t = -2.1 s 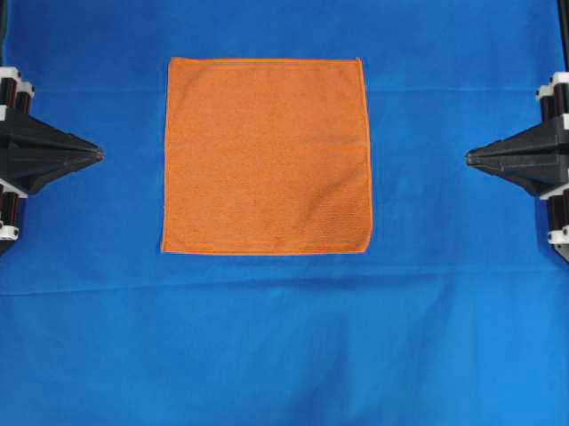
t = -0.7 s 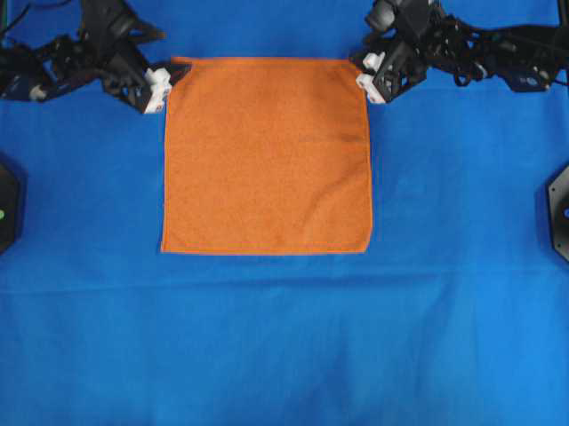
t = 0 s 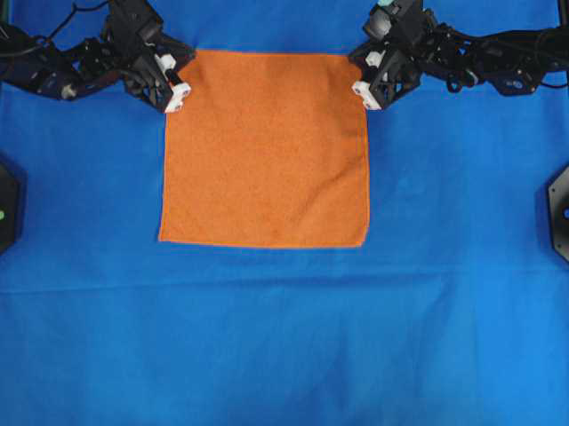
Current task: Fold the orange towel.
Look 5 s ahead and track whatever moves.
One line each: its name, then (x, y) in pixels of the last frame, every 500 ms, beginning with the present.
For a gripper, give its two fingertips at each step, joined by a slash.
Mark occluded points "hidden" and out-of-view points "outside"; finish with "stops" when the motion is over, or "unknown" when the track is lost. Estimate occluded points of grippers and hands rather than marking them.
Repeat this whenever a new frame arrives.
orange towel: (266, 149) (266, 155) (267, 161) (267, 171) (267, 190) (267, 193) (267, 193) (267, 193) (267, 193) (268, 188) (269, 180)
robot's left gripper: (191, 55)/(193, 58) (192, 53)/(194, 56) (186, 50)/(188, 54) (184, 108)/(185, 112) (184, 190)/(184, 194) (192, 204)/(192, 208) (189, 186)/(190, 227) (164, 144)/(168, 187) (175, 130)/(186, 166) (178, 139)/(184, 158) (186, 151)/(188, 155)
robot's right gripper: (351, 63)/(360, 51) (350, 53)/(360, 41) (348, 47)/(358, 35) (360, 104)/(367, 89) (365, 185)/(369, 169) (359, 202)/(364, 187) (352, 240)/(361, 192) (355, 180)/(370, 135) (350, 162)/(369, 123) (351, 168)/(364, 138) (354, 163)/(360, 148)

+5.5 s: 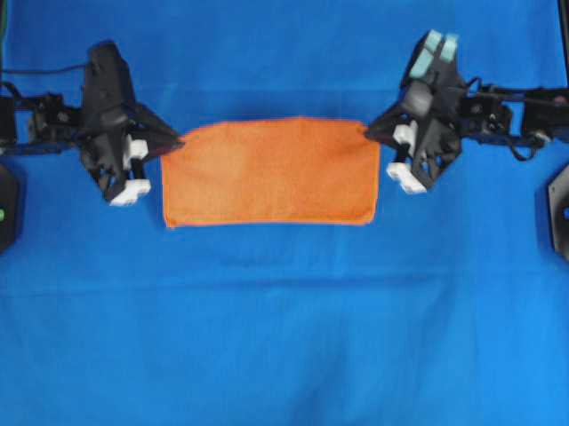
orange towel: (270, 172) (275, 166) (297, 158) (317, 142) (338, 146) (394, 148) (366, 161) (343, 172) (338, 173) (331, 175) (325, 177)
robot's left gripper: (182, 142)/(183, 146) (176, 147)/(177, 152) (211, 192)/(211, 197) (312, 232)/(312, 238) (364, 238)/(363, 244) (432, 248)/(431, 254) (367, 253)/(367, 258) (323, 263)/(323, 267) (320, 257)/(315, 305) (262, 234)/(256, 284) (195, 184)/(192, 235)
robot's right gripper: (362, 143)/(368, 127) (368, 142)/(374, 125) (365, 98)/(373, 82) (325, 34)/(334, 17) (330, 30)/(339, 13) (380, 35)/(390, 19) (338, 56)/(346, 41) (311, 68)/(318, 52) (300, 80)/(322, 31) (318, 81)/(340, 32) (383, 121)/(403, 69)

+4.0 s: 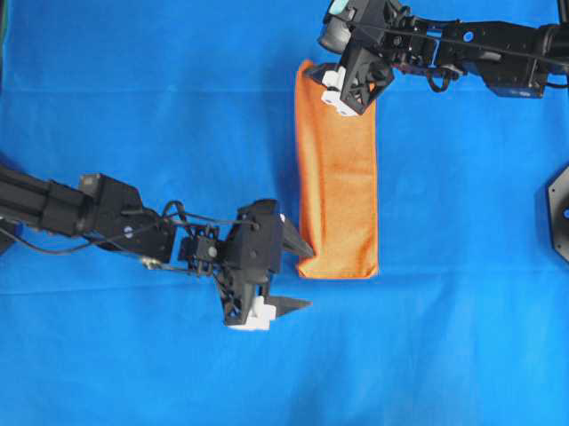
orange towel: (338, 173) (330, 175) (325, 177) (325, 177) (325, 177) (325, 177) (325, 174) (326, 166) (326, 156) (325, 146) (326, 166)
robot's left gripper: (318, 254)/(313, 308) (255, 230)/(249, 281) (193, 179)/(190, 231) (184, 152)/(185, 202) (214, 97)/(226, 143) (275, 56)/(293, 94) (290, 62)/(307, 94) (297, 77)/(299, 81) (300, 67)/(302, 72) (299, 45)/(301, 50) (303, 78)/(304, 83)
robot's right gripper: (300, 79)/(322, 31) (322, 81)/(343, 33) (387, 124)/(407, 72) (411, 144)/(427, 91) (399, 102)/(423, 56) (352, 86)/(378, 47) (354, 100)/(378, 66) (360, 90)/(369, 78) (360, 73)/(369, 61) (364, 60)/(374, 48) (371, 82)/(380, 67)

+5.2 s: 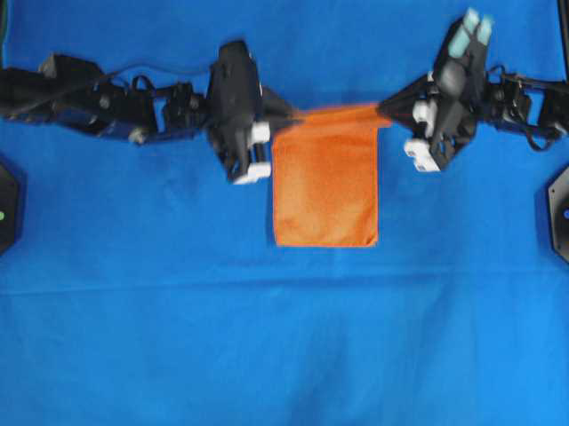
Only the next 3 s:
orange towel: (326, 178) (325, 193) (324, 199) stops
robot's left gripper: (303, 116)/(304, 121) (294, 204)/(294, 209) (289, 215)/(289, 220) (284, 202)/(281, 241) (218, 182)/(213, 227) (124, 164)/(118, 212) (99, 171)/(93, 216)
robot's right gripper: (379, 114)/(387, 99) (379, 189)/(384, 173) (373, 206)/(378, 191) (362, 241)/(373, 195) (399, 227)/(402, 171) (459, 188)/(464, 130) (463, 198)/(468, 144)

